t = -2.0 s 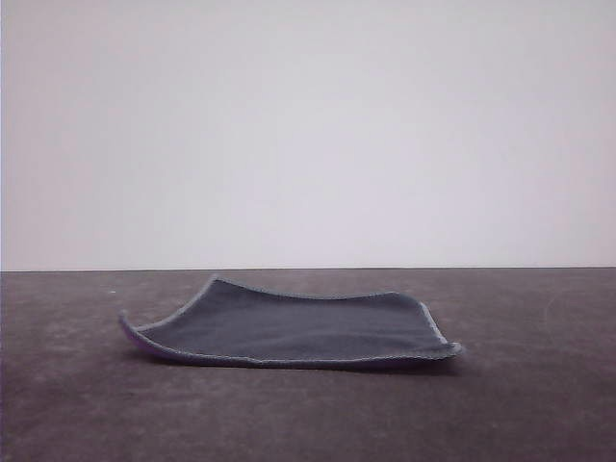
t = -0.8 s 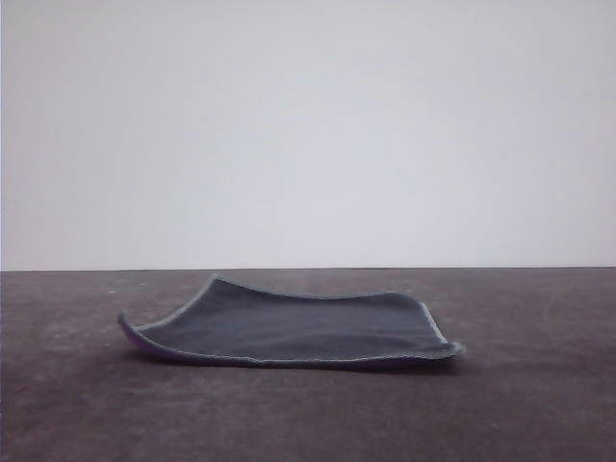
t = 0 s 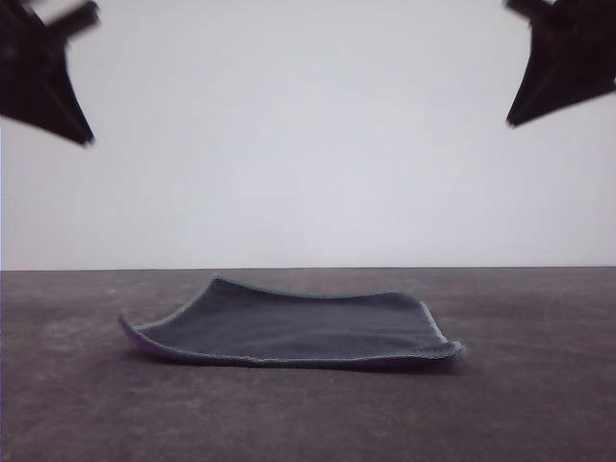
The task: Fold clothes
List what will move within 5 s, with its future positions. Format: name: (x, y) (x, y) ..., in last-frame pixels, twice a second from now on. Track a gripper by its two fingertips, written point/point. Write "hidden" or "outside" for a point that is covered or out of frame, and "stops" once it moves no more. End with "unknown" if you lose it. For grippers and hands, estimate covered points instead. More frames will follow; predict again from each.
purple and grey cloth: (294, 327) (294, 327) (294, 327) (294, 327) (294, 327) (294, 327) (294, 326) (297, 322) (300, 314) (299, 316) (296, 323)
robot's left gripper: (82, 117)/(83, 117) (108, 198)/(121, 192) (115, 200)/(153, 177) (172, 259)/(206, 238) (191, 295)/(223, 275) (213, 290)/(245, 270) (235, 283)/(243, 278) (238, 281)/(239, 281) (228, 290)/(228, 290) (200, 290)/(200, 289) (177, 299)/(178, 299)
robot's right gripper: (511, 109)/(511, 109) (473, 154)/(507, 173) (454, 151)/(503, 180) (406, 238)/(448, 274) (385, 267)/(425, 305) (367, 268)/(406, 307) (372, 277)/(396, 302) (386, 286)/(387, 287) (375, 264)/(375, 265) (384, 272)/(385, 273) (403, 292)/(404, 293)

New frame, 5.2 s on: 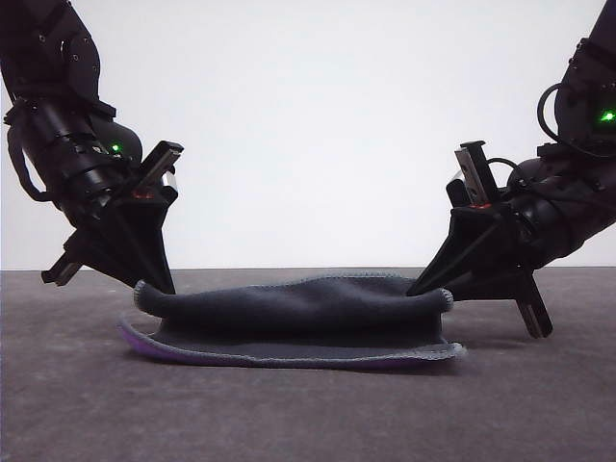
purple and grey cloth: (295, 325) (293, 330) (289, 334) (287, 338) (287, 338) (287, 338) (278, 334) (244, 326) (222, 319) (214, 320) (214, 328)
robot's left gripper: (171, 300)/(171, 300) (152, 310)/(182, 276) (153, 228)/(179, 191) (34, 138)/(71, 116) (12, 139)/(51, 118) stops
robot's right gripper: (405, 295)/(405, 296) (392, 257)/(416, 318) (413, 198)/(440, 253) (541, 124)/(589, 155) (481, 255)/(530, 302) (402, 297)/(437, 348) (400, 325)/(400, 325) (276, 255)/(276, 255) (183, 261)/(183, 261) (155, 239)/(180, 279) (234, 187)/(263, 216)

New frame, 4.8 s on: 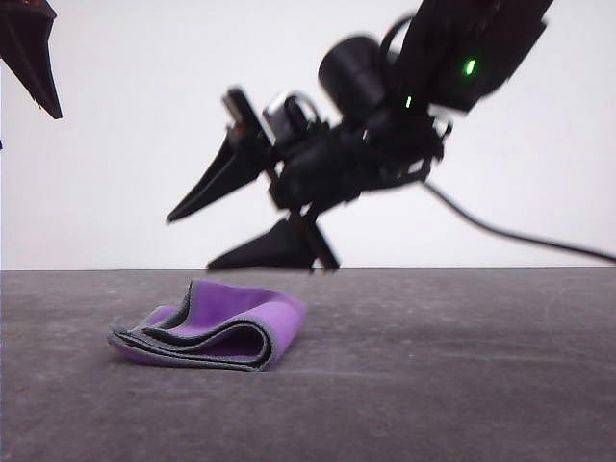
robot's left gripper: (13, 139)/(52, 118) (12, 139)/(51, 118) (12, 139)/(50, 118) (30, 129)/(30, 129) (34, 128)/(34, 128) outside outside outside stops
robot's right gripper: (166, 224)/(191, 262) (391, 125)/(423, 138) (545, 72)/(583, 78) (565, 75)/(565, 75) (564, 75)/(565, 75) (564, 75)/(565, 75) (563, 74)/(564, 74) (563, 73)/(563, 73) (557, 70)/(558, 70) outside outside

